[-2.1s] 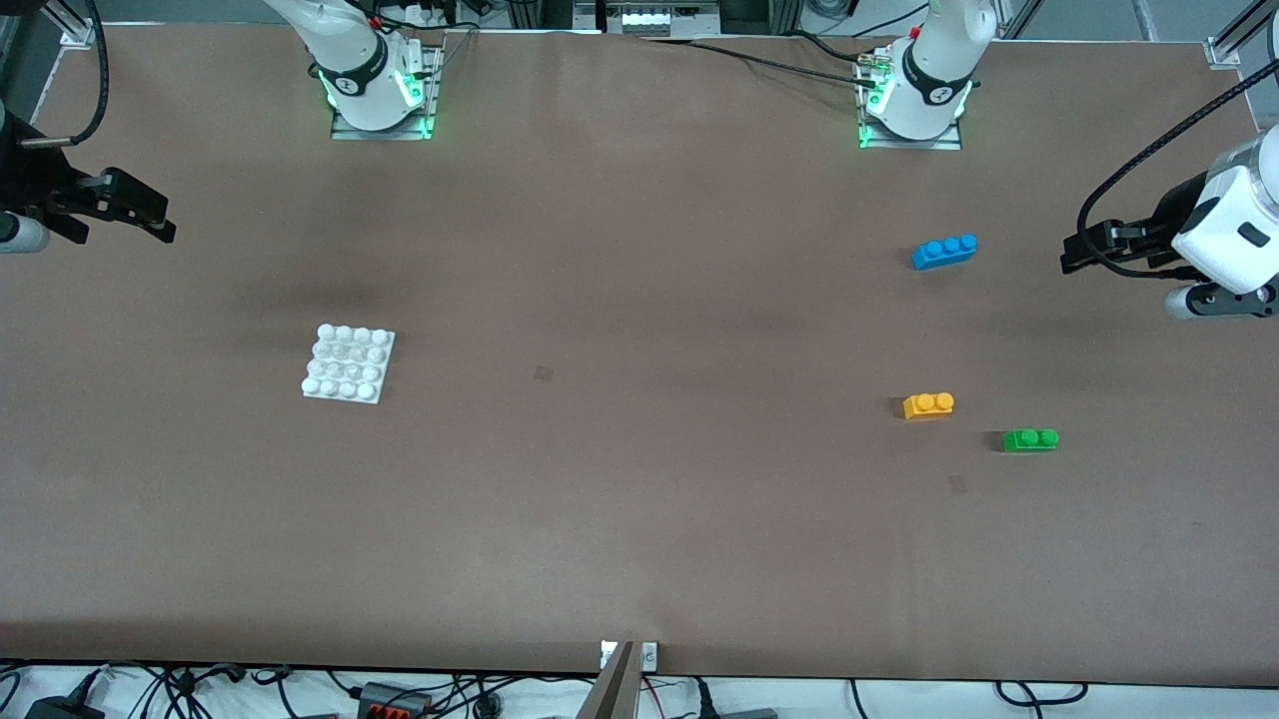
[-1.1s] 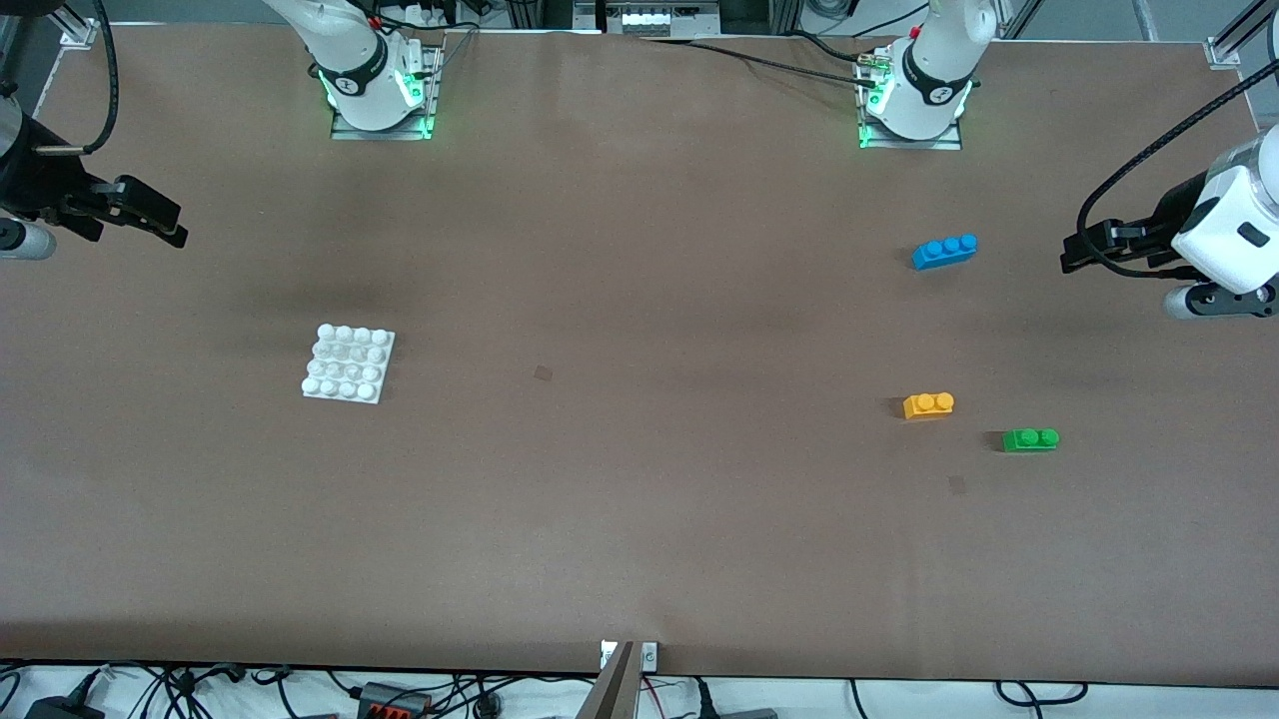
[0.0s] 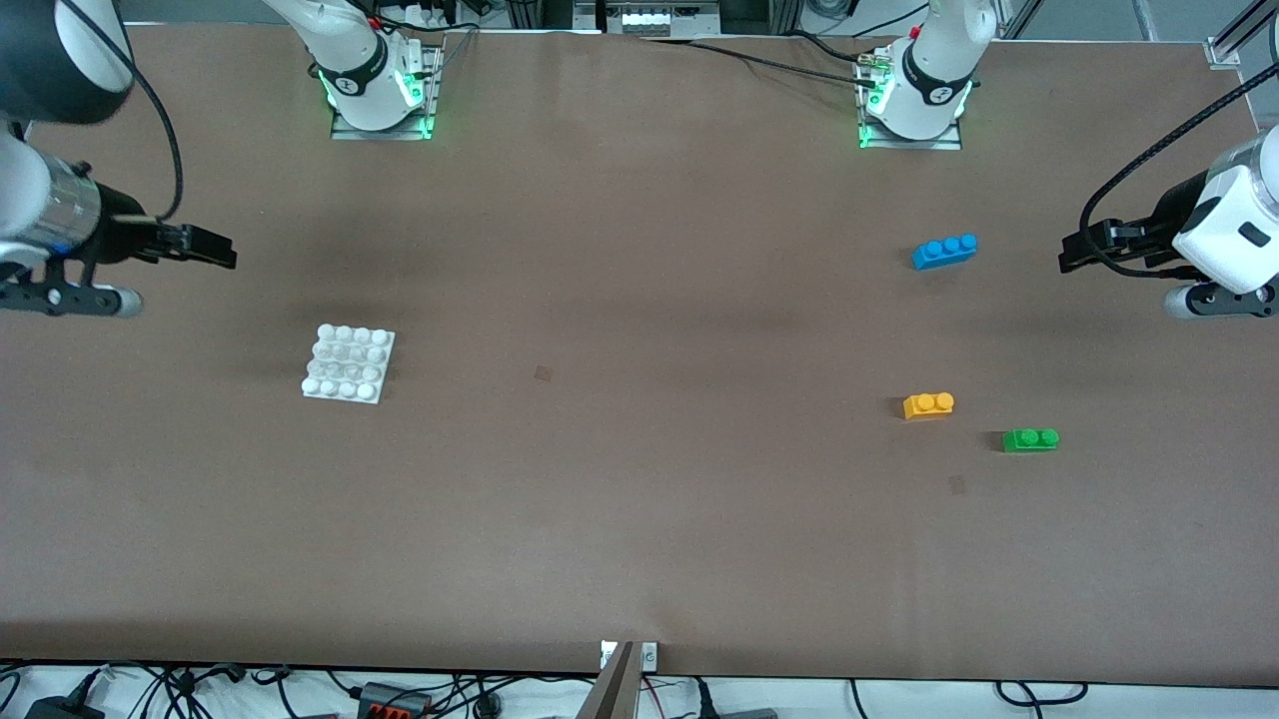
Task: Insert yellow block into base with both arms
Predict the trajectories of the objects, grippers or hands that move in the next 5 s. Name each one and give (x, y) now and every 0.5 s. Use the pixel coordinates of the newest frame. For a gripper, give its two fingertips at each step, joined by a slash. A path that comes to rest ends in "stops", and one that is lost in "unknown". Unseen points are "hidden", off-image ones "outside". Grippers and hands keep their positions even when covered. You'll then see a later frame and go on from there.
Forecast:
white studded base plate: (350, 364) (350, 364) (350, 364) (350, 364) (350, 364) (350, 364) (367, 364) (399, 365) (431, 365) (530, 365) (623, 363)
robot's right gripper: (162, 257)/(231, 262) (224, 312)/(284, 317) (282, 344)/(335, 348) (308, 358)/(358, 361) (307, 359)/(356, 363) (305, 359)/(353, 364) (309, 360)/(356, 365) (325, 363)/(356, 365) (379, 365)/(412, 365) (489, 369)/(523, 367) (590, 367)/(624, 362)

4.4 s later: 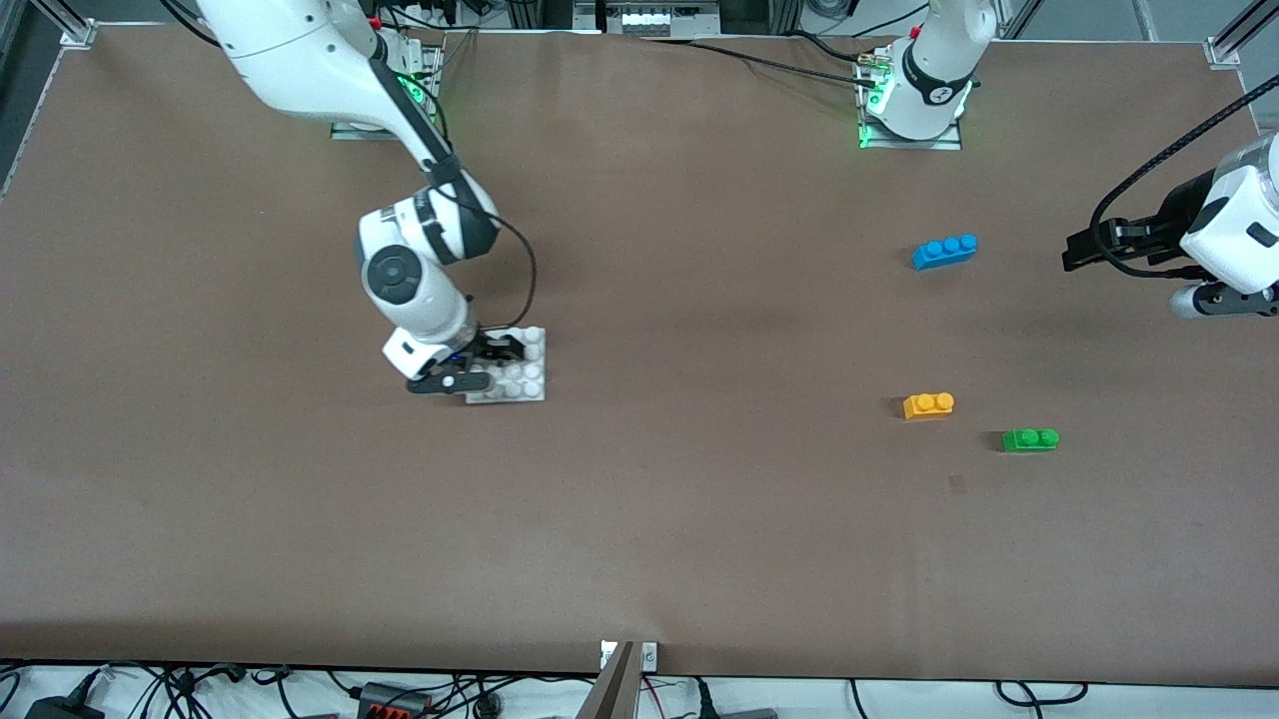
white studded base plate: (506, 365) (604, 365) (668, 348) stops
robot's left gripper: (1066, 263)/(1143, 258) (1066, 263)/(1143, 258) (1068, 263)/(1145, 258) (1069, 263)/(1145, 258) (1069, 263)/(1146, 258) (1069, 261)/(1145, 256) (1067, 263)/(1140, 257) (1065, 262)/(1137, 256) (1064, 262)/(1136, 256) (1056, 263)/(1127, 258) (957, 346)/(1016, 345)
robot's right gripper: (465, 367)/(499, 365) (565, 374)/(599, 369) (633, 350)/(667, 345) (623, 350)/(669, 343) (471, 337)/(533, 333) (263, 306)/(330, 297) (117, 250)/(189, 236) (111, 236)/(187, 220) (61, 237)/(143, 226) (65, 227)/(144, 227) (62, 220)/(141, 222)

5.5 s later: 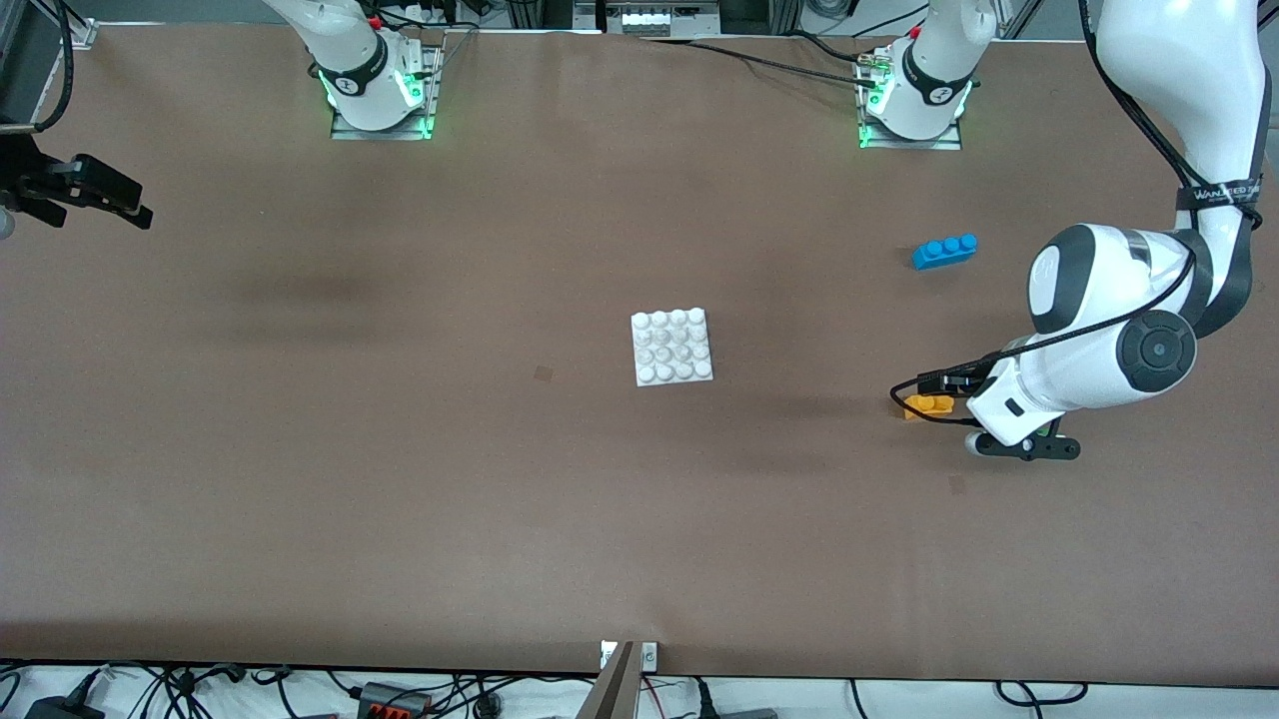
robot's left gripper: (925, 389)/(984, 392) (922, 407)/(978, 411) (917, 409)/(971, 413) (915, 408)/(968, 411) (911, 408)/(963, 408) (910, 407)/(961, 406) (908, 406)/(958, 405) (908, 407)/(948, 406) (911, 412)/(948, 411) (859, 374)/(898, 375) (723, 325)/(762, 321)

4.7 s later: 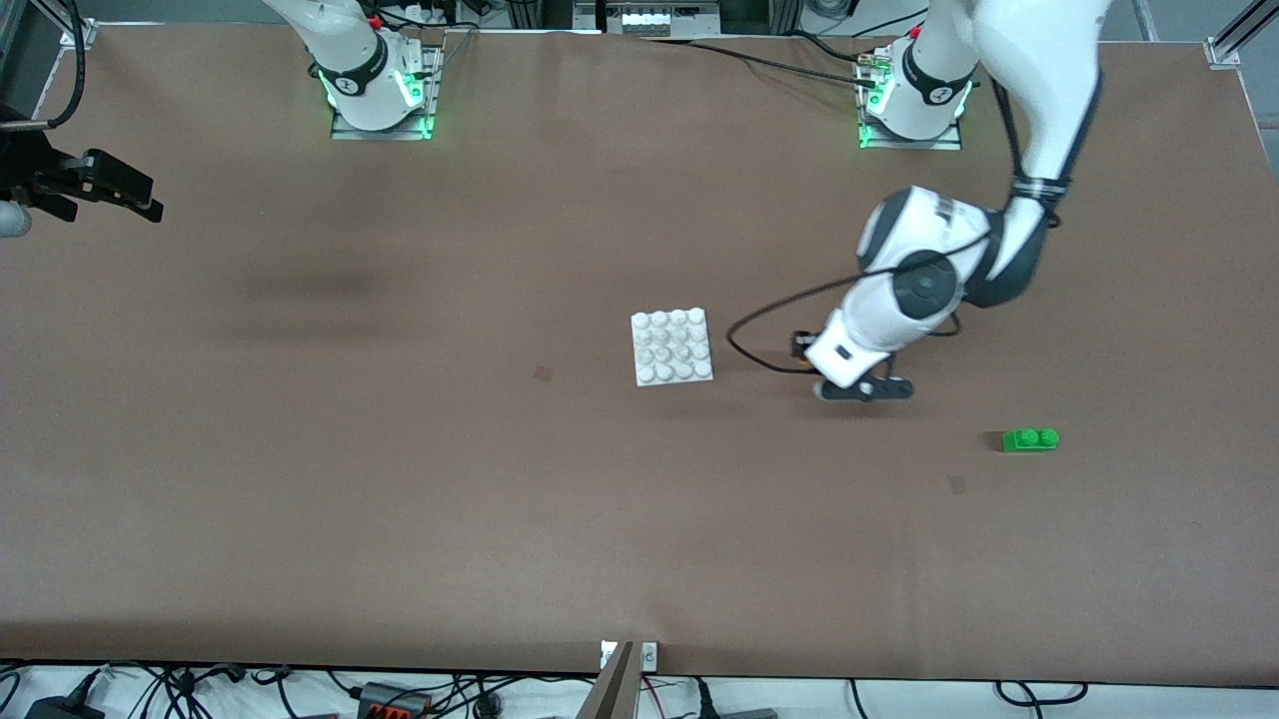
robot's left gripper: (805, 354)/(844, 354) (677, 322)/(716, 316) (656, 346)/(693, 341) (654, 337)/(691, 333) (657, 333)/(694, 330) (655, 334)/(691, 330) (655, 334)/(691, 329) (655, 333)/(692, 329) (657, 341)/(709, 333) (748, 354)/(805, 344) (894, 357)/(951, 351)

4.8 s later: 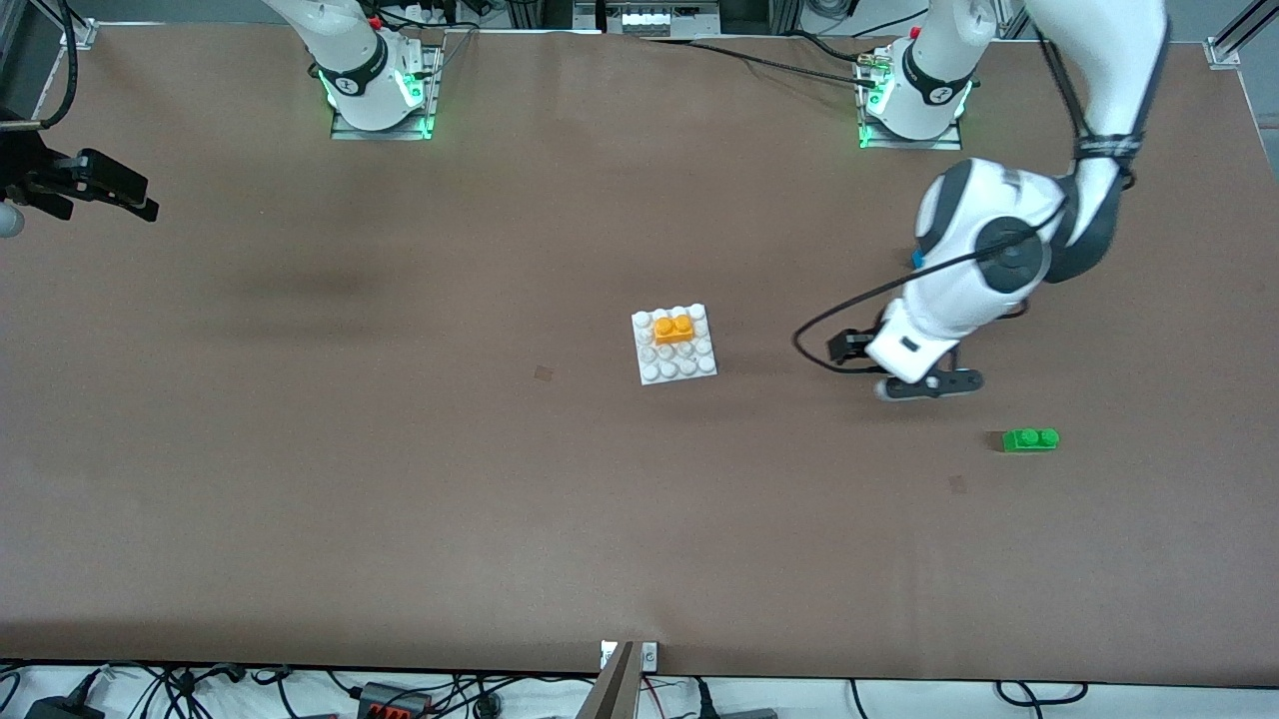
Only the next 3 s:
robot's left gripper: (837, 358)/(894, 352) (959, 349)/(1019, 340) (1046, 271)/(1116, 259) (1057, 260)/(1131, 248) (1071, 270)/(1145, 256) stops

